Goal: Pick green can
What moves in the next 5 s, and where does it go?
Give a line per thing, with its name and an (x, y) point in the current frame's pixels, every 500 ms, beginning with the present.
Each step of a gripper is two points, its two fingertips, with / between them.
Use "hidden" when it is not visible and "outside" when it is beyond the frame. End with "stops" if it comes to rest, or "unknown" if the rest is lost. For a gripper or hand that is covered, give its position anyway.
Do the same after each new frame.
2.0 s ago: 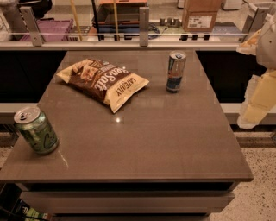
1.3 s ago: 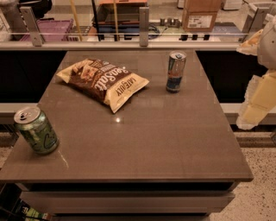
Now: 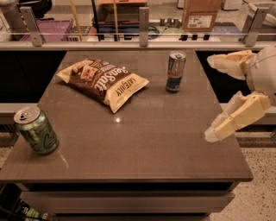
robot gripper: (208, 137)/(208, 60) (195, 140)/(193, 61) (181, 142)/(179, 63) (164, 144)/(163, 66) (142, 147)/(147, 70) (127, 153)/(142, 81) (111, 155)/(131, 86) (96, 154)/(117, 82) (83, 154)/(106, 83) (71, 155)/(96, 85) (56, 155)/(86, 85)

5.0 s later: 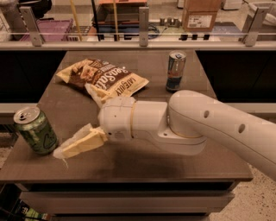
robot gripper: (56, 155)/(86, 85) (42, 156)/(78, 87) (34, 158)/(71, 89) (30, 158)/(65, 91) (28, 158)/(61, 92) (25, 157)/(56, 92) (22, 157)/(51, 93) (19, 144)/(41, 103) (18, 138)/(37, 107) (16, 137)/(35, 108) (16, 135)/(34, 106)

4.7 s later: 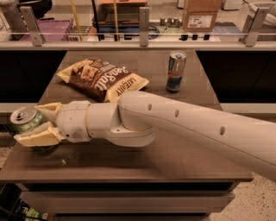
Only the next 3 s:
green soda can: (34, 130) (33, 125) (33, 116) (32, 105) (31, 93) (29, 84) (27, 75)
robot gripper: (16, 138)/(34, 108) (16, 134)/(34, 104) (16, 126)/(32, 94) (16, 115)/(31, 82) (16, 104)/(29, 70) (14, 97)/(26, 58) (13, 89)/(22, 47)

